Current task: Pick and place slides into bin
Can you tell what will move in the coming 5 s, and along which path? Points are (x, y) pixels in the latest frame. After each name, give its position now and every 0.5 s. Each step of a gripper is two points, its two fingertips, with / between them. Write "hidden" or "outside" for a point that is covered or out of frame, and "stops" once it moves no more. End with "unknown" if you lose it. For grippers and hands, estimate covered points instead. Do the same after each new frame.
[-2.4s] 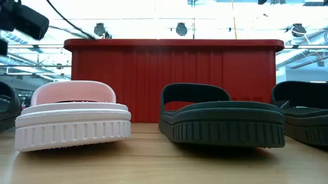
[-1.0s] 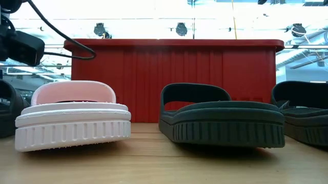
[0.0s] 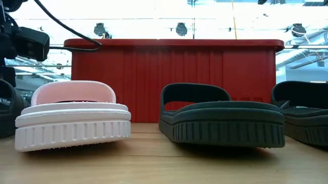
black slide sandal: (7, 110) (7, 110) (7, 110) (4, 110) (3, 110) (1, 111) (1, 111) (1, 111) (0, 112) (0, 111) (2, 106)

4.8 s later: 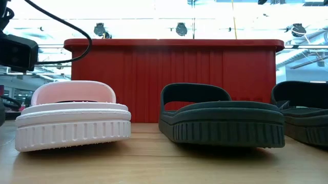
black slide sandal: (0, 110) (5, 101) (10, 91) (34, 77) (61, 62) (67, 66) (73, 70) (79, 72) (84, 70) (84, 71) (82, 72)
pink slide sandal: (73, 117) (80, 116) (87, 116) (94, 116) (101, 116) (103, 116) stops
robot's left gripper: outside outside outside (37, 29)/(37, 29) (41, 18)/(41, 18) (46, 48)/(46, 48) (55, 49)/(55, 49) (74, 35)/(74, 35) (83, 33)/(83, 33) (84, 40)/(84, 40) (82, 40)/(82, 40)

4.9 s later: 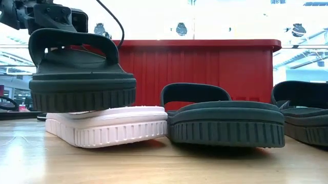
black slide sandal: (81, 73) (82, 71) (81, 69) (81, 69) (81, 70) (81, 71) (81, 71) (85, 71) (90, 71) (96, 70) (104, 65)
robot's right gripper: outside outside (164, 3)/(164, 3) (151, 13)/(150, 16) (147, 13)/(145, 16) (119, 23)/(121, 24) (118, 30)/(119, 30) (114, 44)/(116, 41) (117, 30)/(120, 27) (115, 49)/(118, 47) (117, 46)/(117, 46)

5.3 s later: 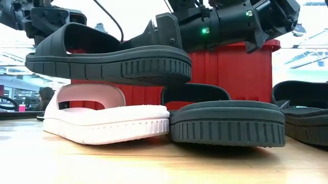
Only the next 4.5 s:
black slide sandal: (107, 57) (117, 48) (139, 20) (154, 1) hidden hidden hidden hidden hidden hidden
robot's left gripper: (79, 44)/(79, 44) (76, 47)/(75, 37) outside outside outside outside outside outside outside outside
robot's right gripper: (117, 46)/(117, 46) (123, 41)/(123, 41) outside outside outside (203, 16)/(203, 16) (209, 51)/(209, 51) (221, 73)/(221, 73) (215, 74)/(215, 74) (205, 65)/(205, 65)

